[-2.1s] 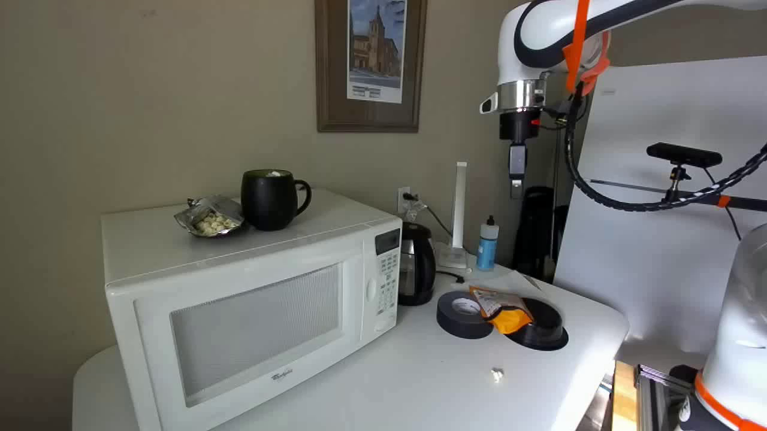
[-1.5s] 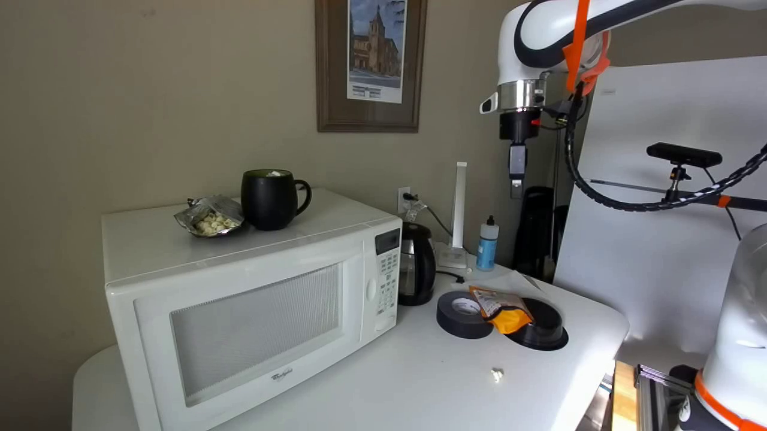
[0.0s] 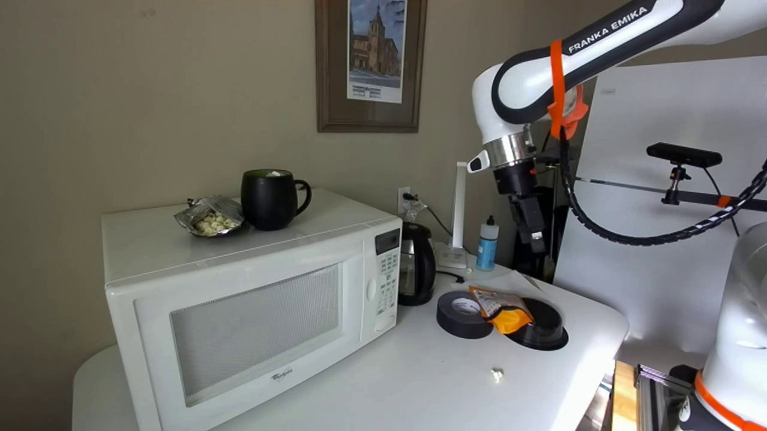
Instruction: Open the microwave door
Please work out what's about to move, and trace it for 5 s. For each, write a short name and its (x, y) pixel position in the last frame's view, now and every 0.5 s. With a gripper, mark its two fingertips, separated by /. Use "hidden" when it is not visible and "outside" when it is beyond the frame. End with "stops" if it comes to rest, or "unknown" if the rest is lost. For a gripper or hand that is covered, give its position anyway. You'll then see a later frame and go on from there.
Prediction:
gripper: (528, 242)/(539, 251) (524, 258)/(549, 266) (518, 255)/(548, 261) (520, 260)/(556, 262) (522, 302)/(565, 297) (529, 314)/(573, 303) (509, 332)/(552, 317) (463, 333)/(500, 315) (438, 341)/(471, 320) (438, 341)/(470, 320) (426, 324)/(451, 311)

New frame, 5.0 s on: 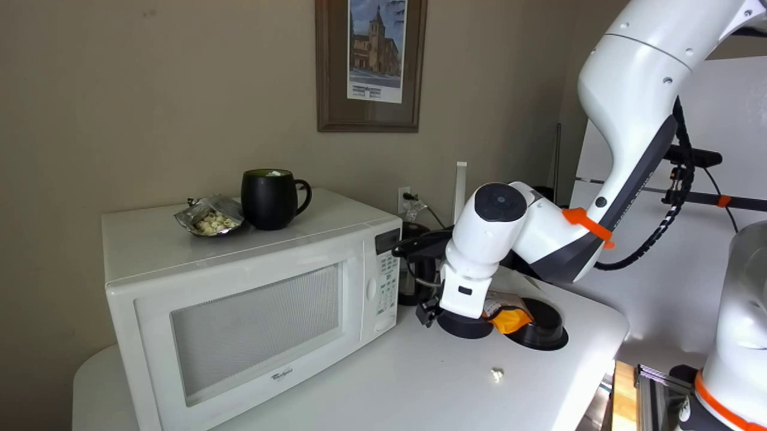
gripper: (426, 324)/(451, 311) (431, 327)/(437, 324) (422, 324)/(422, 324) (417, 326)/(418, 326) (424, 341)/(424, 341) (402, 344)/(403, 344) (383, 334)/(383, 334) (392, 330)/(392, 330) (388, 332)/(388, 331) (383, 331)/(383, 331) (380, 329)/(380, 329)

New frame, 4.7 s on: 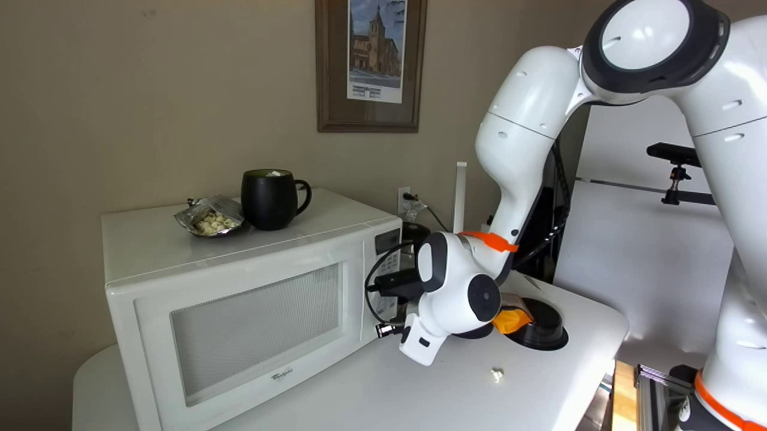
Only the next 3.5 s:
white microwave door: (253, 330) (254, 332) (256, 335) (259, 340) (262, 347) (265, 355) (268, 363) (269, 370)
gripper: (382, 331)/(383, 331) (380, 329)/(380, 329) (386, 334)/(387, 334) (400, 327)/(400, 327) (429, 281)/(429, 281) (446, 226)/(446, 226) (432, 273)/(441, 270) (435, 282)/(449, 277)

